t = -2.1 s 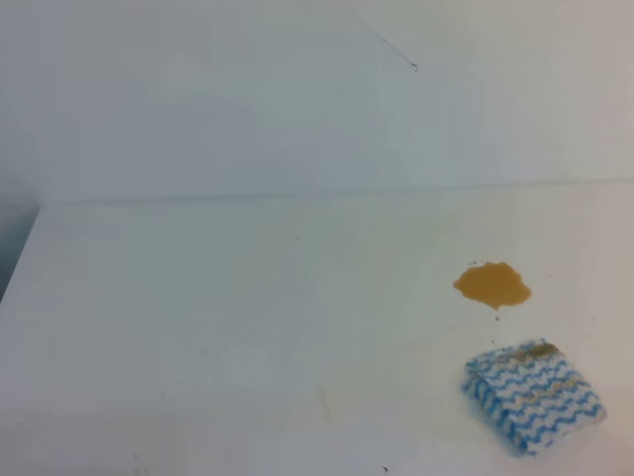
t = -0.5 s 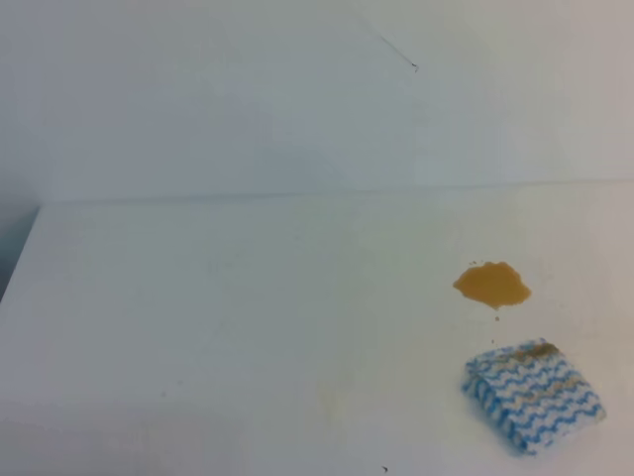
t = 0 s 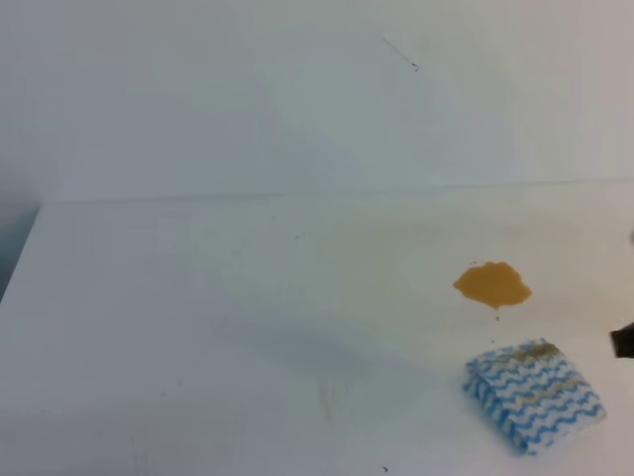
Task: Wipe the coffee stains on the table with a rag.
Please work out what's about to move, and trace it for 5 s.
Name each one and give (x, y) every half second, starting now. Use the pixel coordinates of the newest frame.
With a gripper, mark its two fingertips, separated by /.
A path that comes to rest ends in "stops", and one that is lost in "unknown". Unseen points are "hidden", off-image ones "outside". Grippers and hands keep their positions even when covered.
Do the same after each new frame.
blue and white zigzag rag: (534, 395) (534, 395) (538, 389) (541, 383) (544, 379) (546, 376) (559, 364) (559, 361) (522, 297) (475, 268) (469, 293)
robot's right gripper: outside (563, 355)/(563, 355) (562, 384)/(562, 384) (573, 376)/(574, 376) (574, 355)/(574, 355) (581, 332)/(582, 332) (596, 310)/(596, 310) (579, 330)/(579, 330) (553, 287)/(553, 287) (479, 265)/(479, 265) (485, 296)/(485, 296)

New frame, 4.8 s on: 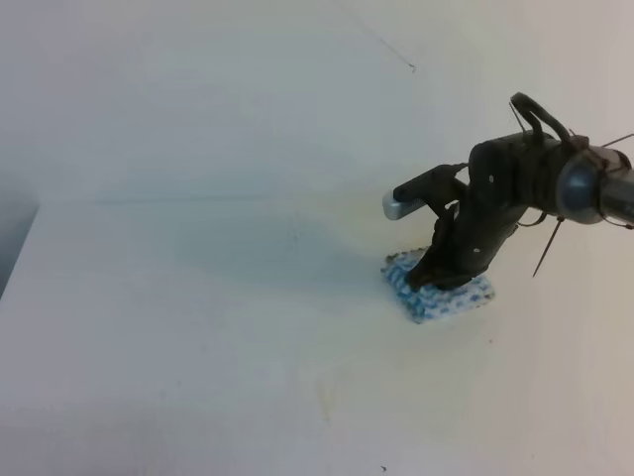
blue and white zigzag rag: (438, 284) (516, 308) (420, 302) (481, 236) (472, 256) (433, 300) (430, 300) (428, 316) (430, 353) (453, 383) (453, 383)
robot's right gripper: (458, 287)/(458, 287) (534, 313)/(534, 312) (431, 305)/(432, 305) (477, 225)/(477, 225) (425, 226)/(426, 226) (373, 325)/(373, 325) (470, 269)/(470, 269) (507, 271)/(507, 271) (446, 348)/(447, 347) (437, 291)/(450, 283) (609, 100)/outside

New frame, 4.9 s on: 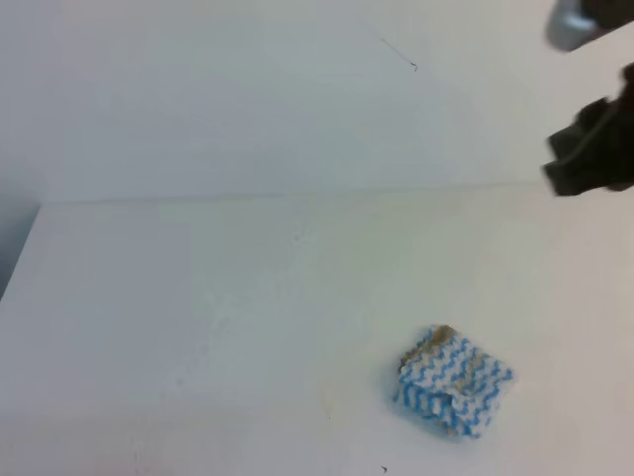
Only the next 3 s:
robot's right gripper: (530, 142)/(559, 126) outside outside outside outside outside outside

